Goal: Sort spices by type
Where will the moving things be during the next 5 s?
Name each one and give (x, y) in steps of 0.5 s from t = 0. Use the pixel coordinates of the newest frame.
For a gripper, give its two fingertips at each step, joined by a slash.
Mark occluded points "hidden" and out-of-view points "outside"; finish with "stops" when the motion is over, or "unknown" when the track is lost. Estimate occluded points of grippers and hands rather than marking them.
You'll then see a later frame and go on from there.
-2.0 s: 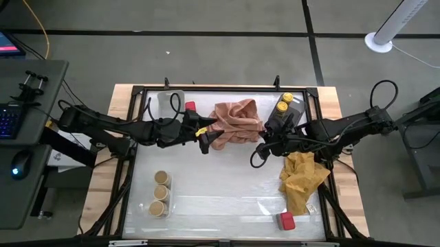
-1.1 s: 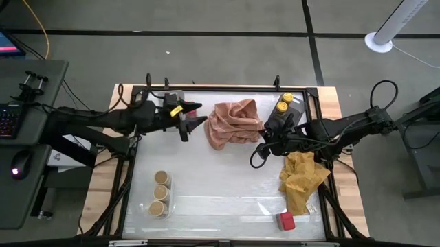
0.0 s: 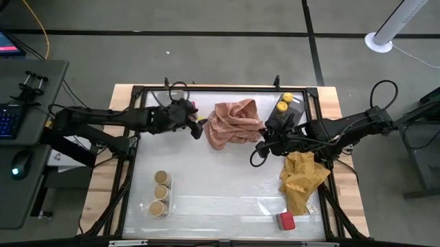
red-lidded spice tin: (190, 110) (190, 110) (190, 111) (190, 114) (192, 119) (197, 148) (198, 158) (199, 159) (199, 154) (199, 158) (199, 158)
robot's left gripper: (199, 110)/(208, 119) (187, 99)/(190, 103) (190, 105)/(190, 105) (189, 104)/(189, 104) (193, 114)/(193, 114) (198, 141)/(198, 141) (197, 142)/(197, 142) (196, 131)/(196, 131) (195, 139)/(196, 141) (193, 141)/(203, 146) (192, 147)/(204, 149)
robot's right gripper: (259, 131)/(259, 131) (257, 131)/(257, 131) (257, 131)/(257, 131) (257, 131)/(257, 131) (257, 131)/(257, 131) (257, 133)/(257, 133) (257, 133)/(257, 133) (257, 132)/(257, 132) (275, 142)/(275, 142) (289, 148)/(289, 148) (295, 157)/(295, 157)

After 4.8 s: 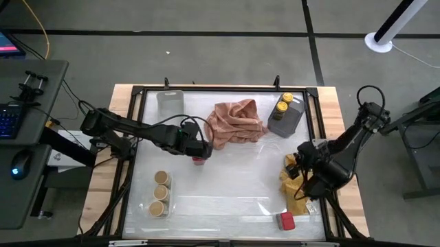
red-lidded spice tin: (199, 158) hidden hidden hidden hidden hidden hidden (191, 110) (190, 111) (190, 111) hidden
robot's left gripper: (192, 141)/(205, 145) (191, 149)/(204, 151) (193, 152)/(206, 154) (193, 153)/(205, 155) (196, 151)/(203, 153) (204, 137)/(210, 141) (195, 115)/(200, 122) (187, 104)/(190, 112) stops
robot's right gripper: (294, 153)/(294, 153) (293, 159)/(293, 159) (293, 158)/(293, 158) (293, 159)/(293, 159) (293, 159)/(293, 159) (292, 161)/(292, 161) (289, 163)/(289, 163) (284, 163)/(284, 163) (282, 162)/(282, 162) stops

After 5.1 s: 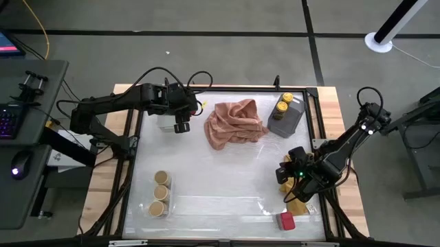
red-lidded spice tin: hidden hidden hidden (190, 115) (190, 115) (192, 117) (182, 119) (177, 116) (176, 119) (176, 125) (176, 127)
robot's left gripper: (189, 104)/(190, 113) (189, 104)/(190, 113) (189, 105)/(190, 114) (190, 107)/(190, 116) (190, 108)/(190, 117) (191, 110)/(191, 119) (181, 113)/(181, 121) (173, 107)/(175, 114) (174, 115)/(175, 122) (177, 120)/(176, 127) (176, 125)/(175, 132)

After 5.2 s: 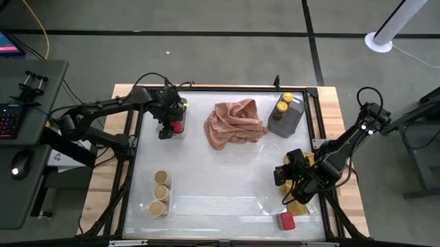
red-lidded spice tin: (286, 221) (286, 221) (286, 221) (286, 221) (286, 221) (286, 221) (286, 221) (286, 221) (284, 220) (280, 218) (276, 216)
robot's left gripper: (176, 123)/(175, 132) (177, 118)/(177, 129) (183, 98)/(183, 111) (191, 98)/(193, 110) (212, 129)/(212, 142) (212, 137)/(213, 148) (212, 135)/(213, 147) (213, 133)/(214, 145) stops
robot's right gripper: (276, 168)/(276, 168) (276, 168)/(276, 168) (276, 168)/(276, 168) (277, 168)/(277, 168) (277, 168)/(277, 168) (275, 178)/(275, 178) (288, 238)/(288, 238) (290, 231)/(290, 231) (292, 225)/(292, 225) (291, 220)/(291, 220) (286, 224)/(286, 224)

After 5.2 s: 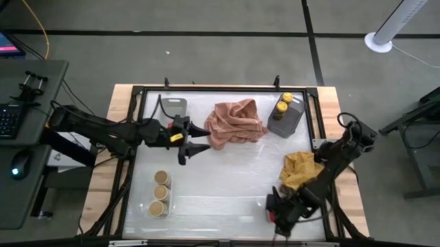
red-lidded spice tin: (274, 215) (250, 183) (231, 158) (232, 158) hidden (232, 158) (231, 160) (201, 131) (177, 109) (176, 113) (175, 117)
robot's left gripper: (212, 134)/(211, 146) (197, 126)/(197, 139) (200, 126)/(201, 140) (235, 146)/(227, 159) (238, 158)/(229, 166) (237, 156)/(226, 163) (234, 156)/(226, 163) (216, 118)/(213, 126) (174, 105)/(175, 113) (177, 113)/(177, 120) (178, 114)/(178, 125)
robot's right gripper: (277, 214)/(277, 214) (243, 172)/(243, 172) (235, 159)/(235, 159) (264, 167)/(264, 167) (266, 182)/(266, 182) (264, 188)/(264, 188) (264, 188)/(264, 188) (264, 185)/(264, 185) stops

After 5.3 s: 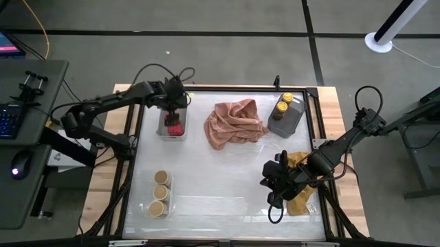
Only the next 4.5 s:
robot's left gripper: (178, 104)/(179, 116) (161, 113)/(161, 114) (161, 116)/(161, 116) (166, 117)/(166, 117) (165, 108)/(165, 108) (181, 110)/(181, 110) (182, 115)/(182, 115) (180, 105)/(180, 105) (163, 121)/(163, 121) (167, 119)/(167, 119)

